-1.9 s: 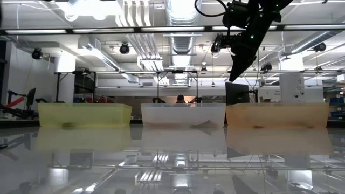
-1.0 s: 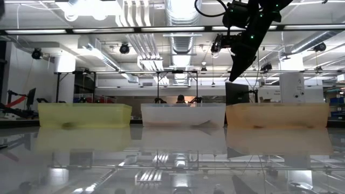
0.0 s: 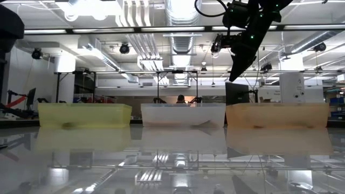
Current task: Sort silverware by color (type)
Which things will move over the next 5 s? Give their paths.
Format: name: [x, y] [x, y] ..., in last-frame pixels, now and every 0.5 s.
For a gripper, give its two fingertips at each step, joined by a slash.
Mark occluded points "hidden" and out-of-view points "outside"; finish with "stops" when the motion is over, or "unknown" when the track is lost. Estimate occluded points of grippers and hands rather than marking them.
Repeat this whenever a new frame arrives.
gray fork: hidden hidden hidden hidden hidden hidden hidden hidden hidden [181, 45] [185, 63]
robot's left gripper: outside outside outside outside outside outside outside outside [135, 51]/[135, 51] [181, 44]/[181, 44] [187, 63]/[187, 63]
robot's right gripper: [231, 80]/[231, 80] [231, 80]/[231, 80] [231, 80]/[232, 80] [231, 80]/[232, 80] [231, 80]/[232, 80] [231, 80]/[231, 80] [231, 80]/[231, 80] [231, 80]/[231, 80] [230, 80]/[231, 80] [230, 80]/[231, 80] [215, 71]/[219, 73]

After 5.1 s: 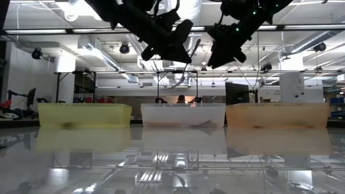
gray fork: [185, 67] [176, 68] [174, 70] [173, 71] [175, 70] [177, 64] [179, 59] [181, 57] [182, 56] stops
robot's left gripper: [189, 61]/[189, 61] [178, 64]/[178, 64] [176, 65]/[176, 65] [175, 67]/[175, 67] [177, 66]/[177, 66] [176, 63]/[176, 63] [180, 54]/[180, 54] [181, 52]/[181, 52] stops
robot's right gripper: [211, 67]/[214, 69] [204, 59]/[208, 61] [197, 52]/[200, 56] [192, 43]/[194, 47] [192, 43]/[194, 47] [189, 39]/[193, 44] [188, 36]/[191, 40] [184, 32]/[187, 37] [179, 37]/[182, 41] [178, 38]/[179, 39] [179, 39]/[179, 39]

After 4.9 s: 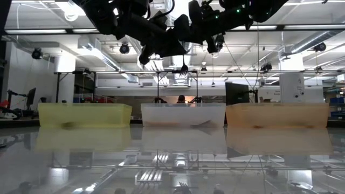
gray fork: [183, 56] [187, 57] [235, 68] [271, 83] [284, 104] [286, 123] stops
dark gray knife: [3, 147] [3, 147] [3, 147] [3, 147] [3, 147] [3, 147] [3, 147] [3, 147] [3, 147] [3, 147] [9, 138]
robot's left gripper: [183, 52]/[183, 52] [185, 53]/[189, 50] [182, 61]/[188, 59] [182, 63]/[189, 60] [182, 69]/[188, 65] [131, 79]/[133, 71] outside outside outside outside outside
robot's right gripper: [179, 39]/[179, 39] [179, 40]/[179, 40] [212, 48]/[212, 48] [245, 81]/[245, 81] [255, 94]/[255, 93] [240, 85]/[242, 84] [225, 81]/[227, 82] [222, 79]/[224, 81] [228, 88]/[230, 89] stops

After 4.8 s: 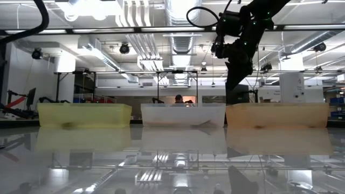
dark gray knife: [3, 147] [17, 126] [32, 104] [75, 92] [111, 86] [93, 101] [88, 117] [86, 124] stops
robot's left gripper: outside outside outside [97, 94]/[97, 94] [108, 87]/[108, 87] [88, 103]/[88, 103] [87, 107]/[87, 107] [91, 97]/[93, 98] [119, 59]/[121, 59] [114, 47]/[115, 46] [110, 59]/[111, 58]
robot's right gripper: [228, 88]/[230, 89] [228, 88]/[229, 89] [225, 87]/[227, 88] [225, 87]/[227, 88] [227, 88]/[228, 88] [227, 88]/[228, 88] [229, 86]/[230, 87] [234, 64]/[235, 66] [248, 60]/[249, 62] [248, 65]/[249, 68] [247, 75]/[248, 78]

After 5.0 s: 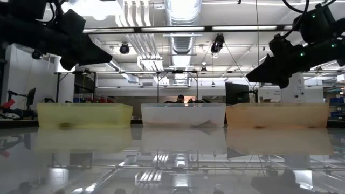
robot's left gripper: [110, 59]/[111, 58] [105, 67]/[106, 65] [103, 77]/[104, 76] [108, 75]/[109, 74] [108, 52]/[109, 49] [97, 28]/[97, 24] [82, 13]/[82, 9] [74, 8]/[74, 3] [78, 16]/[78, 12] [83, 28]/[83, 24] [83, 28]/[83, 24]
robot's right gripper: [247, 75]/[248, 78] [250, 82]/[252, 85] [252, 87]/[254, 89] [256, 95]/[257, 96] [255, 89]/[257, 91] [256, 65]/[257, 68] [262, 43]/[263, 46] [262, 43]/[263, 47] stops

